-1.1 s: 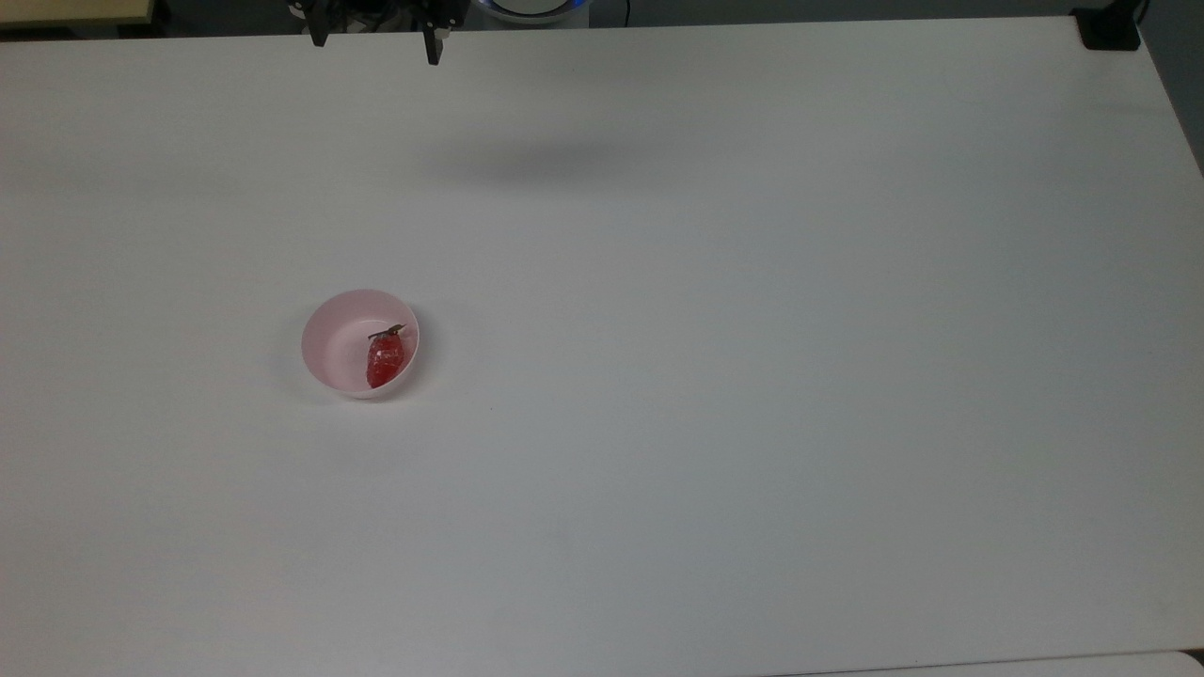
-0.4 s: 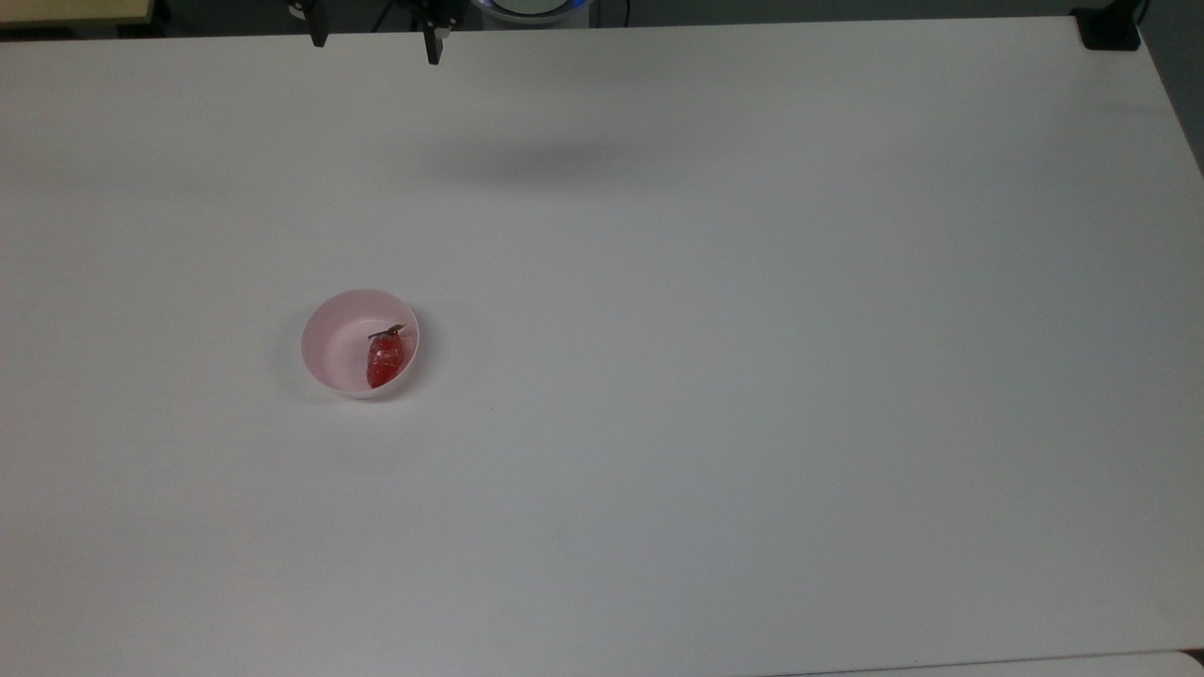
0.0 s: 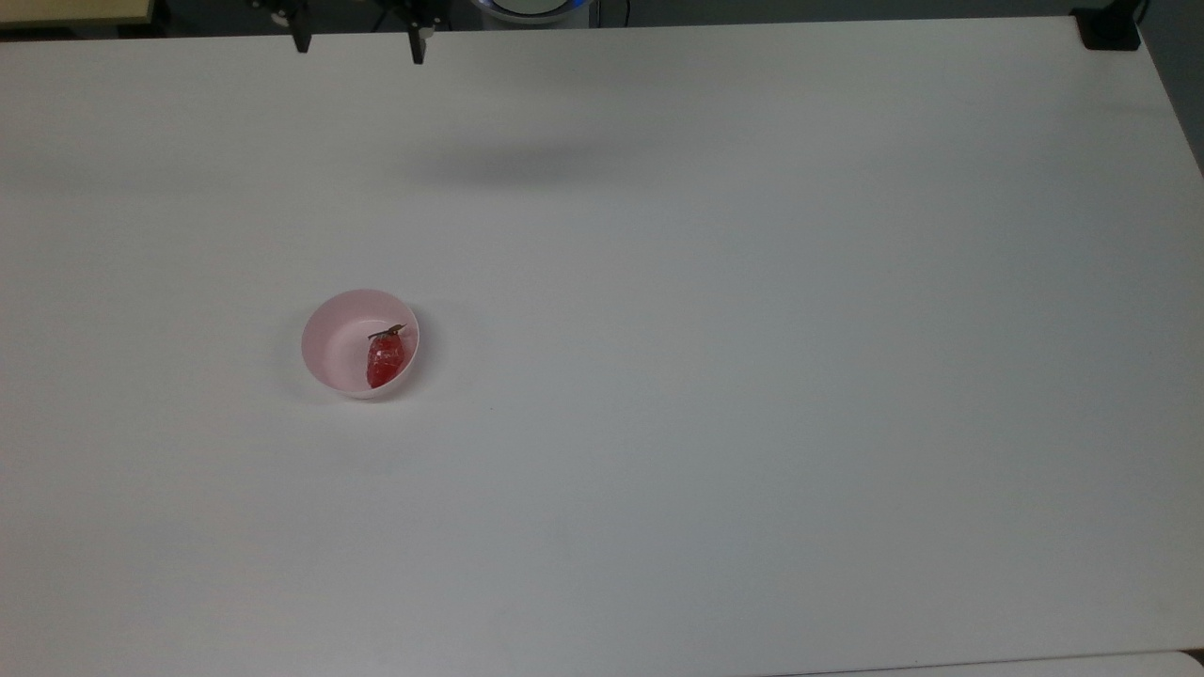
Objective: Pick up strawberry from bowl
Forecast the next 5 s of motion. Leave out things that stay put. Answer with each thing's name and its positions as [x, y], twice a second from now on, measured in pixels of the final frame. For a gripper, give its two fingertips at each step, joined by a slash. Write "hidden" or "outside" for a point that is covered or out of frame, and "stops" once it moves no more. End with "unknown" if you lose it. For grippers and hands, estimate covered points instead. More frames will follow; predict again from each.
red strawberry: [386, 355] [386, 355] [386, 355] [386, 356] [385, 360] [351, 359] [275, 320] [222, 321] [224, 333] [228, 323] [228, 323]
black robot gripper: [303, 51]/[418, 64] [254, 162]/[367, 175] [286, 264]/[379, 292] [317, 319]/[387, 346] [341, 348]/[401, 373] [336, 355]/[372, 370] [258, 317]/[298, 331] [200, 323]/[246, 330] [184, 316]/[253, 323] [198, 219]/[301, 237] [327, 77]/[437, 103]

